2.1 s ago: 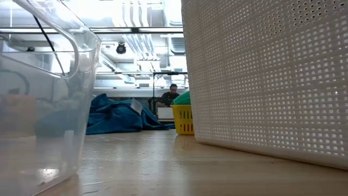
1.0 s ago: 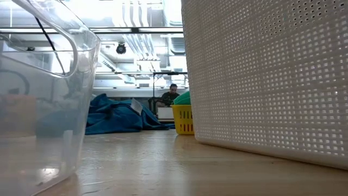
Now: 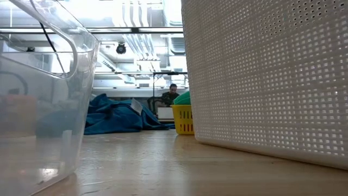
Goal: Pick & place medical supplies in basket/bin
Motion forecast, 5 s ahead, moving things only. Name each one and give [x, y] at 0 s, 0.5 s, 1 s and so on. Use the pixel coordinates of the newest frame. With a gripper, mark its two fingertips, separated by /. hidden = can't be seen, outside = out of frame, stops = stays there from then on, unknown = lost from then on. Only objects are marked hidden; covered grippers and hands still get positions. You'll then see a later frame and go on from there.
orange pill bottle with white cap: [17, 119] [17, 119] [17, 119] [17, 119] [17, 119] [17, 119] [17, 119] [19, 118] [58, 106] [124, 78] [129, 94]
robot's left gripper: outside outside [20, 64]/[46, 51] outside/[18, 83] [3, 98]/[35, 94] [5, 112]/[40, 107] [3, 114]/[35, 108] [11, 112]/[34, 108] [44, 106]/[63, 97] [118, 79]/[127, 65] [123, 93]/[129, 81]

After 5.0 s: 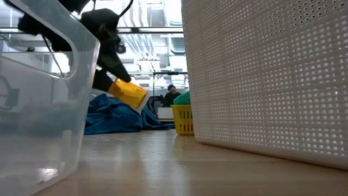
orange pill bottle with white cap: [129, 94] [121, 105] [125, 120] [125, 125] [126, 125] stops
robot's left gripper: [123, 93]/[129, 81] [114, 104]/[120, 92] [117, 121]/[124, 110] [115, 132]/[122, 119] [112, 133]/[122, 113] [126, 105]/[139, 79] [134, 81]/[149, 66] [142, 108]/[158, 95] [142, 112]/[158, 102] [142, 121]/[158, 112] [137, 125]/[153, 116]

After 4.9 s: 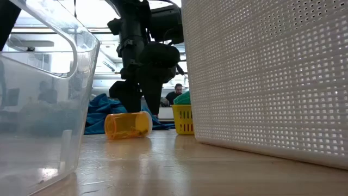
orange pill bottle with white cap: [128, 125] [128, 125] [128, 125] [128, 125] [117, 126] [109, 126] stops
robot's left gripper: [138, 122]/[154, 113] [135, 131]/[151, 123] [142, 130]/[158, 121] [142, 129]/[156, 121] [143, 129]/[153, 122] [138, 126]/[147, 119] [111, 76]/[122, 62] [91, 76]/[108, 48] [87, 67]/[98, 41] [88, 90]/[94, 62] [92, 92]/[94, 72]

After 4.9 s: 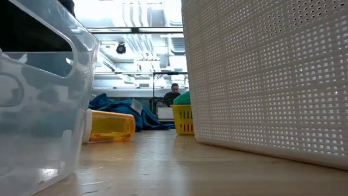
orange pill bottle with white cap: [108, 126] [108, 126] [108, 126] [110, 126] [113, 125] [115, 125] [121, 125] [123, 125] stops
clear plastic bin: [39, 98] [39, 98] [39, 94] [35, 95] [32, 99] stops
robot's left gripper: [92, 85]/[94, 63] [93, 109]/[96, 96] [90, 117]/[93, 106] [83, 127]/[85, 119] [86, 125]/[88, 117] [94, 123]/[96, 119] [103, 108]/[103, 94] [108, 99]/[105, 98] [116, 112]/[111, 112] [111, 122]/[105, 122] [114, 126]/[106, 126]

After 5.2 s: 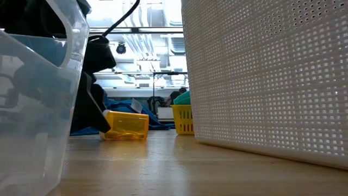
orange pill bottle with white cap: [124, 125] [124, 125] [113, 83] [102, 41] [75, 6] [0, 2] [0, 1] hidden hidden hidden hidden
clear plastic bin: [32, 99] [32, 99] [32, 99] [32, 99] [32, 99] [32, 99] [32, 99] [32, 99] [32, 99] [33, 99] [41, 101]
robot's left gripper: [116, 130]/[108, 129] [115, 130]/[109, 129] [119, 122]/[114, 120] [99, 61]/[97, 47] [73, 15]/outside outside outside outside outside outside outside

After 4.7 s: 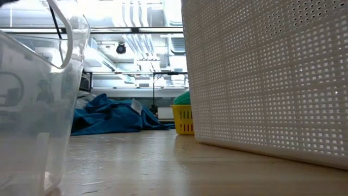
clear plastic bin: [33, 99] [46, 102] [64, 103] stops
robot's left gripper: outside outside outside outside outside outside [120, 25]/[137, 10] [122, 30]/[139, 17] [120, 35]/[137, 25] [115, 39]/[136, 30] [113, 46]/[135, 39]

